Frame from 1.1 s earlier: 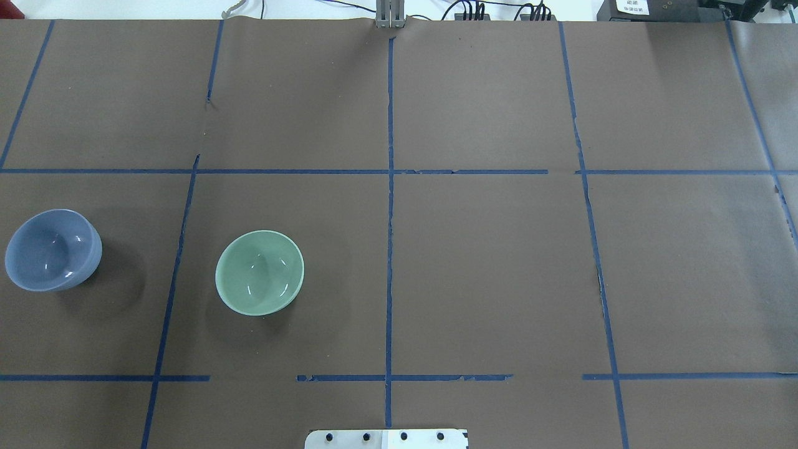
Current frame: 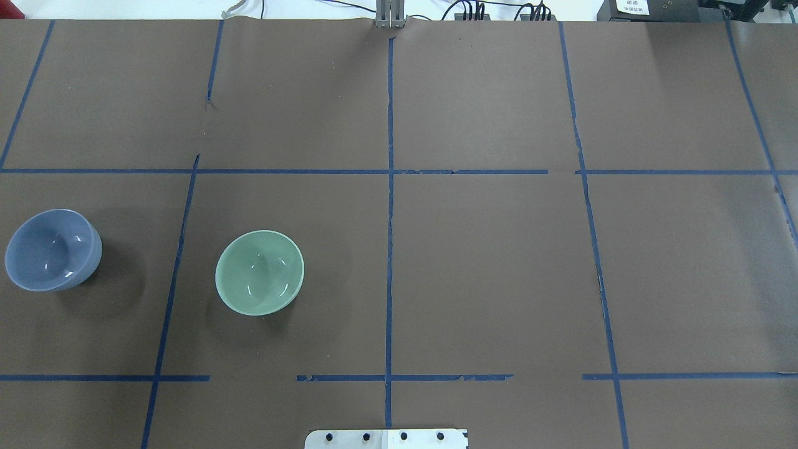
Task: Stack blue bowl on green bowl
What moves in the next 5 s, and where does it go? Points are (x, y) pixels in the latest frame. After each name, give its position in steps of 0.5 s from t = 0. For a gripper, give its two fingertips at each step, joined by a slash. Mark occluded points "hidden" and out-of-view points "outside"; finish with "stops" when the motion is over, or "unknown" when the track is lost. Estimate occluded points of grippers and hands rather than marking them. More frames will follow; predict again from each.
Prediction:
blue bowl: (54, 251) (54, 251) (54, 251) (56, 252) (63, 251) (90, 236) (140, 221) (216, 248) (260, 260) stops
black gripper: outside outside outside (29, 251)/(13, 253) (26, 249)/(17, 252) (50, 237)/(42, 240) (97, 229)/(89, 231) (175, 257)/(167, 261) (230, 260)/(219, 265) (234, 263)/(224, 267) (234, 265)/(221, 269)

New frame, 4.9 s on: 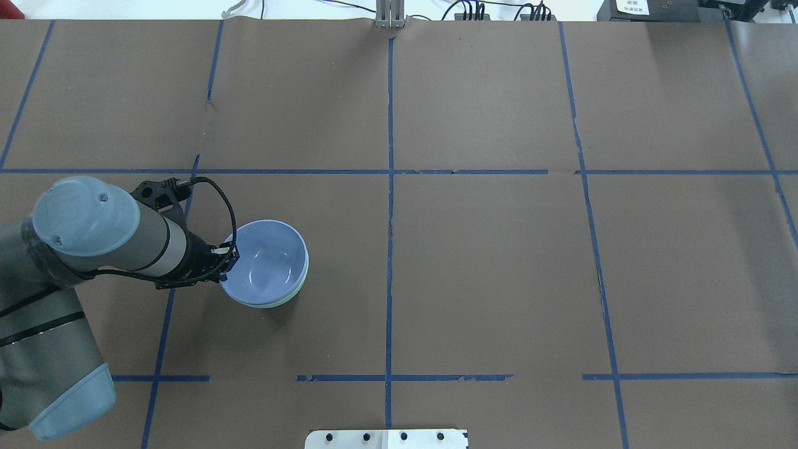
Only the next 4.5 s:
black gripper: (233, 264)/(223, 268) (237, 267)/(215, 272) (144, 218)/(135, 223) outside outside outside outside outside outside outside

